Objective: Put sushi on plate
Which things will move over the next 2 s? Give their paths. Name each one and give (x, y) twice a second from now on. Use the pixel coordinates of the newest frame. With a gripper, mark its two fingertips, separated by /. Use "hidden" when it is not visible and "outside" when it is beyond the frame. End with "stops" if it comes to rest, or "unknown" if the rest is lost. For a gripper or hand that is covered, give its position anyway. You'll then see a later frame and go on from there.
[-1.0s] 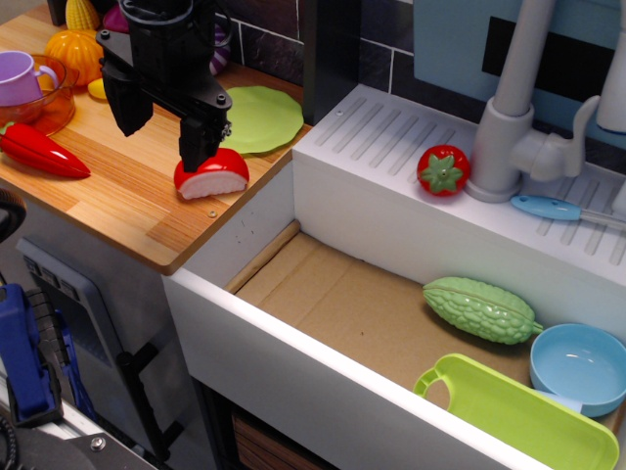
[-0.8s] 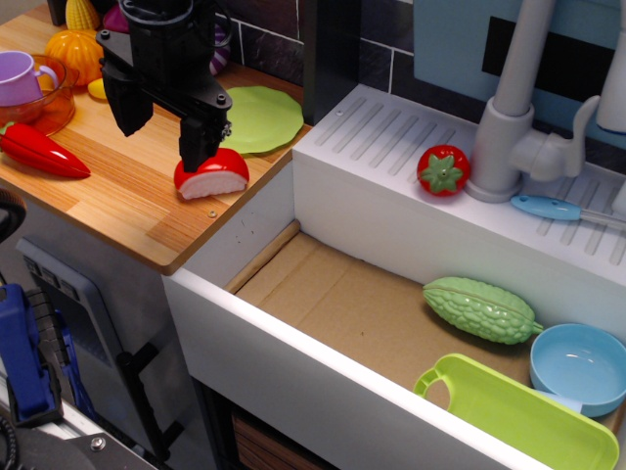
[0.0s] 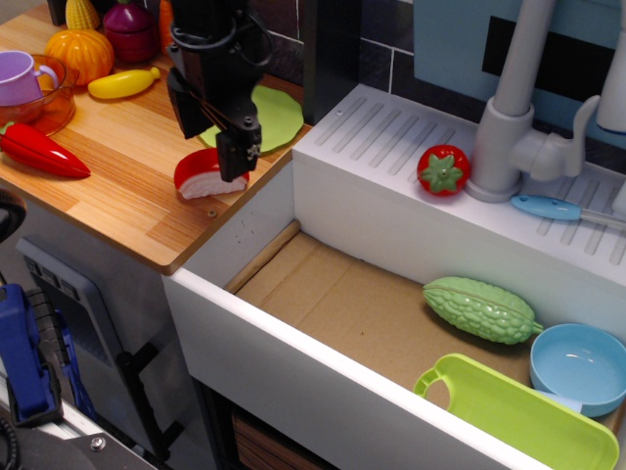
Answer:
red and white sushi: (211, 173) (211, 173) (211, 173) (215, 164) (231, 119)
black robot gripper: (195, 134)/(233, 177) (190, 145)/(228, 186) (191, 161)/(229, 202) (201, 156)/(228, 187) (216, 113)/(244, 142)

